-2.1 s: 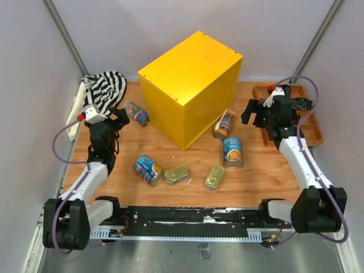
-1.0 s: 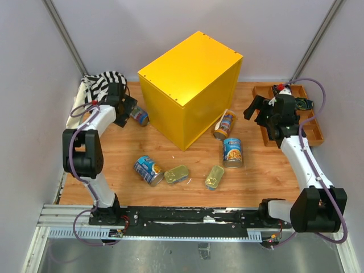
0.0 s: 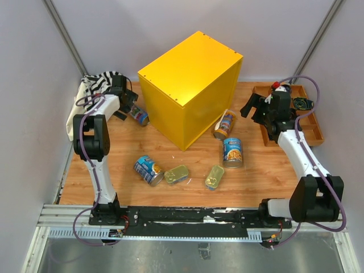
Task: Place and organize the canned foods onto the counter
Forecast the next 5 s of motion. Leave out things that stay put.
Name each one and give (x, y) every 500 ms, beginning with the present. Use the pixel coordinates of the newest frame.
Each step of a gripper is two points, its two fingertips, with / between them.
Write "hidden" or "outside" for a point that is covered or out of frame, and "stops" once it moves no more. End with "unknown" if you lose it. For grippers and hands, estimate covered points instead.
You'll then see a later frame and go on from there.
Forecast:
tall orange can with white lid and spoon: (136, 113) (136, 113) (135, 116) (133, 120) (133, 118) (134, 120) (140, 131) (148, 145) (149, 150) stops
robot's left gripper: (126, 116)/(134, 100) (128, 117)/(135, 104) (129, 115)/(135, 105) (122, 119)/(129, 110) (123, 114)/(134, 107) (124, 113)/(136, 110) (136, 122)/(147, 127) (145, 133)/(151, 143) (147, 137)/(152, 149) (147, 137)/(151, 150) (147, 138)/(150, 152)
robot's right gripper: (241, 110)/(259, 117) (239, 111)/(256, 117) (237, 111)/(254, 117) (236, 110)/(253, 116) (229, 113)/(247, 116) (207, 124)/(225, 118) (178, 151)/(193, 134) (164, 161)/(176, 140) (158, 156)/(167, 132) (145, 149)/(155, 126) (137, 148)/(145, 125)

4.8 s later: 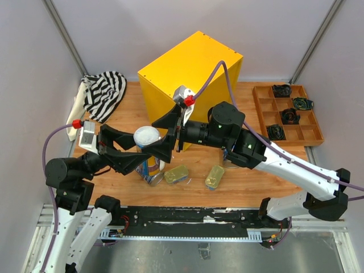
tall orange can with white lid and spoon: (148, 151) (148, 150) (148, 150) (148, 150) (151, 148) (156, 129) (161, 92) (178, 61) (193, 48) (202, 42) (202, 42)
robot's left gripper: (147, 137)/(150, 152) (148, 136)/(150, 151) (147, 136)/(150, 150) (146, 136)/(149, 151) (143, 134)/(148, 151) (135, 126)/(143, 140) (129, 123)/(138, 135) (130, 126)/(139, 136) (132, 129)/(142, 138) (137, 129)/(147, 138) (138, 128)/(148, 138)
robot's right gripper: (141, 148)/(151, 125) (133, 147)/(142, 126) (131, 147)/(137, 131) (131, 147)/(136, 131) (134, 146)/(139, 130) (140, 129)/(147, 113) (144, 86)/(153, 71) (164, 50)/(176, 38) (186, 34)/(200, 26) (190, 30)/(204, 23) (189, 28)/(209, 18)

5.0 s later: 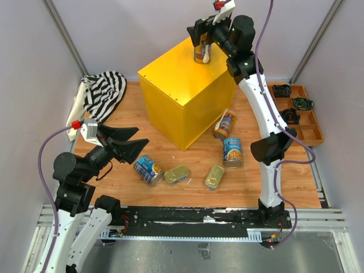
tall orange can with white lid and spoon: (202, 42) (202, 42) (202, 42) (202, 41) (197, 36) (199, 31) (201, 29) stops
robot's left gripper: (138, 128)/(148, 138) (138, 129)/(147, 139) (137, 130)/(146, 139) (137, 129)/(146, 138) (138, 128)/(148, 135) (139, 128)/(148, 135) (139, 128)/(149, 135) (138, 128)/(147, 135) (130, 128)/(140, 134) (129, 130)/(138, 135) (132, 132)/(141, 137)
robot's right gripper: (189, 28)/(209, 18) (192, 36)/(212, 26) (194, 46)/(212, 37) (196, 49)/(210, 43) (194, 44)/(206, 38) (195, 39)/(208, 34) (196, 43)/(212, 37) (201, 45)/(220, 38) (219, 68)/(241, 69) (227, 109)/(246, 117) (227, 114)/(243, 123)

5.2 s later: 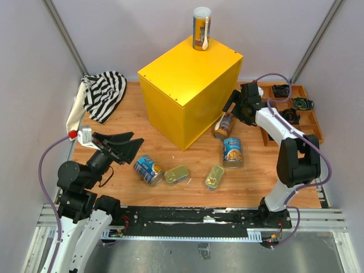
tall orange can with white lid and spoon: (225, 125) (225, 125) (225, 125) (227, 125) (234, 125) (238, 118) (242, 98) (245, 76) (235, 57) (226, 45) (224, 43)
robot's left gripper: (133, 133)/(142, 137) (136, 132)/(145, 136) (138, 130)/(147, 134) (140, 130)/(149, 134) (141, 131)/(150, 136) (142, 132)/(150, 138) (142, 132)/(151, 139) (141, 133)/(150, 140) (140, 134)/(149, 141) (140, 132)/(149, 138) (141, 129)/(151, 135)
robot's right gripper: (225, 111)/(241, 120) (222, 109)/(238, 117) (221, 115)/(237, 123) (224, 120)/(234, 126) (231, 118)/(243, 123) (231, 117)/(245, 119) (236, 93)/(252, 92) (239, 70)/(257, 68) (229, 48)/(248, 44) (217, 37)/(235, 34) (219, 39)/(236, 36)

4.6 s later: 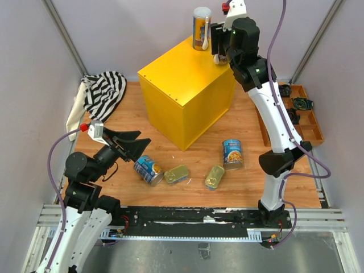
robot's left gripper: (140, 132)/(150, 138) (142, 129)/(151, 135) (142, 129)/(151, 135) (142, 130)/(152, 135) (142, 130)/(151, 136) (141, 132)/(150, 138) (141, 132)/(151, 138) (141, 131)/(151, 137) (137, 133)/(147, 136) (137, 143)/(145, 142) (139, 150)/(146, 146)
robot's right gripper: (216, 38)/(234, 34) (220, 38)/(237, 36) (218, 36)/(235, 34) (216, 34)/(235, 32) (216, 32)/(238, 30) (219, 33)/(240, 31) (222, 35)/(237, 33) (216, 40)/(235, 37) (206, 77)/(231, 71) (217, 121)/(239, 119) (221, 141)/(242, 141)

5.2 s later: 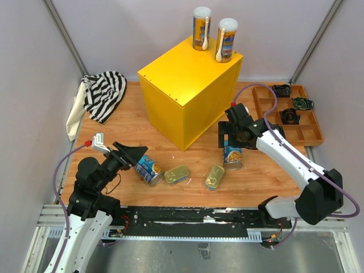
blue soup can: (232, 154) (232, 154) (232, 154) (233, 154) (235, 153) (241, 146) (246, 115) (225, 84) (204, 61) (190, 56) (189, 51)
robot's left gripper: (139, 150)/(146, 146) (139, 150)/(147, 146) (139, 150)/(147, 146) (139, 152)/(147, 148) (138, 150)/(147, 147) (136, 150)/(144, 146) (136, 151)/(144, 146) (137, 151)/(144, 146) (138, 149)/(147, 145) (145, 143)/(155, 142) (146, 141)/(156, 140)
robot's right gripper: (222, 145)/(243, 145) (223, 150)/(243, 150) (223, 151)/(242, 151) (223, 153)/(241, 154) (226, 152)/(243, 152) (230, 143)/(249, 143) (234, 108)/(255, 107) (215, 72)/(238, 65) (191, 58)/(212, 49) (176, 54)/(196, 44) (177, 47)/(196, 39)

